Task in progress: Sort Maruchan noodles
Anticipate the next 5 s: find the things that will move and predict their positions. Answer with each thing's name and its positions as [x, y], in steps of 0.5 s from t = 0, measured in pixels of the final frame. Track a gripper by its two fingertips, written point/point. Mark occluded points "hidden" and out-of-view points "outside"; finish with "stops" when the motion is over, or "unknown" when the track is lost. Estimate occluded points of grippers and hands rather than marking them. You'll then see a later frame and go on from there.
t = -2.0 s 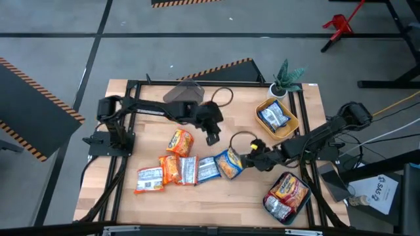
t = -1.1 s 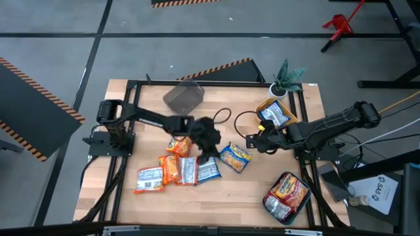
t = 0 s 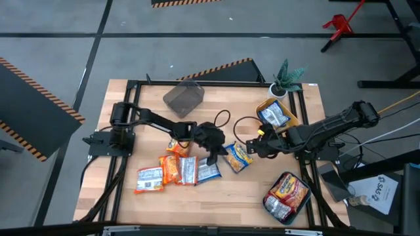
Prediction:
blue and yellow noodle packet: [237, 157] [234, 157] [234, 157] [233, 156] [232, 156] [245, 144] [261, 128] [291, 122] [287, 124] [282, 125] [279, 125]
robot's left gripper: [229, 155]/[229, 155] [224, 151]/[224, 151] [223, 150]/[223, 150] [222, 150]/[222, 150] [222, 149]/[222, 149] [221, 147]/[221, 147] [220, 127]/[220, 127] stops
robot's right gripper: [250, 144]/[255, 144] [250, 148]/[255, 147] [238, 156]/[248, 156] [233, 156]/[242, 158] [227, 159]/[234, 161] [227, 155]/[229, 156] [250, 132]/[252, 134] [287, 123]/[290, 125] [288, 127]/[292, 129] stops

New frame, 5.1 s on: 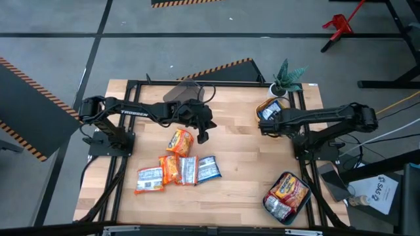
robot's left gripper: [217, 126]/[217, 126] [217, 124]/[217, 124] [216, 125]/[216, 125] [215, 124]/[215, 124] [214, 121]/[214, 121] [199, 132]/[199, 132] [190, 152]/[190, 152] [188, 166]/[188, 166] [186, 176]/[186, 176] [202, 185]/[202, 185] [199, 179]/[199, 179]
robot's right gripper: [285, 127]/[289, 130] [284, 126]/[288, 129] [282, 125]/[289, 131] [282, 122]/[289, 127] [283, 116]/[290, 120] [238, 118]/[244, 115] [218, 137]/[222, 133] [214, 141]/[217, 136] [213, 143]/[217, 138] [217, 146]/[221, 142] [219, 152]/[224, 148]

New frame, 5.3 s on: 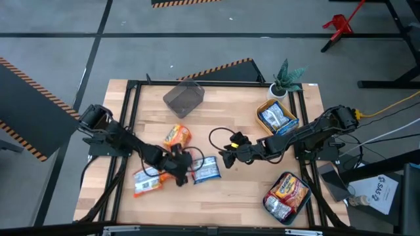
blue and white noodle packet: [205, 170] [205, 169] [204, 168] [204, 169] [203, 170] [203, 169] [204, 169] [207, 164] [225, 133] [245, 104] [260, 109]
orange noodle packet: [177, 138] [174, 134] [173, 132] stops
orange noodle packet: [166, 166] [163, 163] [160, 162] stops
orange and white noodle packet: [182, 164] [179, 159] [177, 157] stops
robot's left gripper: [191, 165]/[191, 165] [202, 168]/[202, 168] [198, 177]/[198, 177] [195, 180]/[195, 180] [194, 179]/[194, 179] [195, 176]/[195, 176] [199, 177]/[199, 177] [201, 165]/[201, 165] [194, 142]/[194, 142] [192, 132]/[192, 132] [194, 129]/[194, 129]
robot's right gripper: [219, 152]/[224, 147] [218, 151]/[223, 147] [218, 150]/[223, 146] [217, 163]/[222, 158] [214, 165]/[221, 159] [206, 169]/[212, 164] [204, 171]/[206, 168] [205, 167]/[207, 166] [215, 136]/[217, 134] [249, 100]/[252, 99] [275, 111]/[278, 109]

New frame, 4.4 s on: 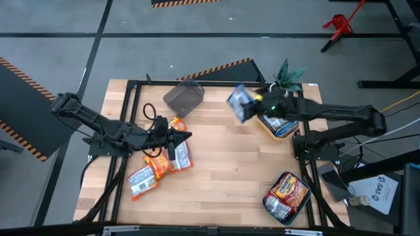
blue and white noodle packet: [242, 103] [257, 108] [272, 113] [274, 114] stops
robot's left gripper: [192, 134]/[192, 134] [194, 130]/[194, 130] [195, 125]/[195, 125] [196, 125]/[196, 125] [195, 126]/[195, 126] [195, 123]/[195, 123] [195, 123]/[195, 123] [195, 124]/[195, 124] [186, 147]/[186, 147] [187, 139]/[188, 139] [179, 129]/[181, 130]
robot's right gripper: [241, 104]/[244, 103] [273, 109]/[276, 107] [271, 115]/[274, 114] [275, 112]/[280, 111] [276, 104]/[283, 103] [273, 114]/[278, 113] [291, 115]/[295, 115] [285, 103]/[287, 102] [245, 113]/[246, 112] [222, 126]/[223, 124] [214, 129]/[218, 121]

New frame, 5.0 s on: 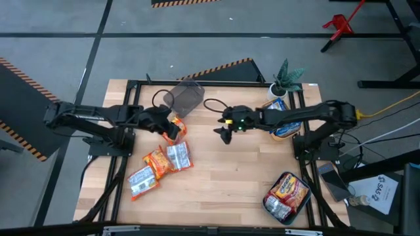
orange noodle packet: [173, 130] [175, 130] [175, 130] [176, 130] [176, 130] [176, 130] [178, 132] [181, 123] [183, 108] [186, 92] [185, 94]
robot's left gripper: [179, 129]/[181, 130] [171, 133]/[173, 135] [164, 132]/[166, 133] [163, 135]/[166, 136] [163, 136]/[166, 136] [165, 135]/[168, 135] [168, 134]/[170, 134] [169, 136]/[171, 136] [172, 133]/[173, 133] [170, 122]/[171, 123] [169, 121]/[171, 121]
robot's right gripper: [214, 129]/[218, 121] [195, 131]/[201, 124] [182, 128]/[188, 122] [182, 124]/[189, 118] [180, 125]/[187, 121] [176, 125]/[182, 122] [177, 134]/[183, 131] [180, 136]/[181, 136] [183, 127]/[184, 126] [190, 91]/[191, 91] [185, 93]/[186, 92]

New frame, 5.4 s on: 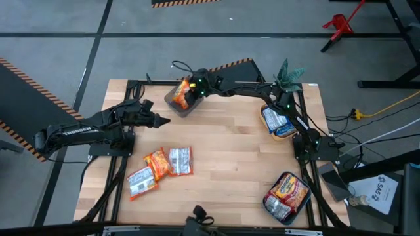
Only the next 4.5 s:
orange noodle packet: [158, 164] [158, 164] [158, 164] [159, 164] [159, 164] [163, 163] [167, 162] stops
orange and white noodle packet: [180, 161] [180, 161] [180, 161] [180, 161] [180, 161] [183, 162] [185, 162] [190, 163] [194, 165] [196, 167]
robot's left gripper: [169, 120]/[171, 121] [169, 132]/[170, 134] [167, 151]/[168, 153] [150, 160]/[151, 161] [144, 163]/[145, 163] [150, 165]/[150, 165] [159, 160]/[160, 160] [164, 161]/[165, 161] [170, 156]/[170, 156] [172, 152]/[173, 153]
robot's right gripper: [185, 94]/[187, 92] [193, 84]/[198, 79] [192, 110]/[195, 103] [174, 138]/[175, 129] [173, 145]/[175, 134] [172, 144]/[175, 134] [171, 145]/[175, 136] [173, 153]/[176, 145] [174, 162]/[177, 154] [176, 161]/[177, 159]

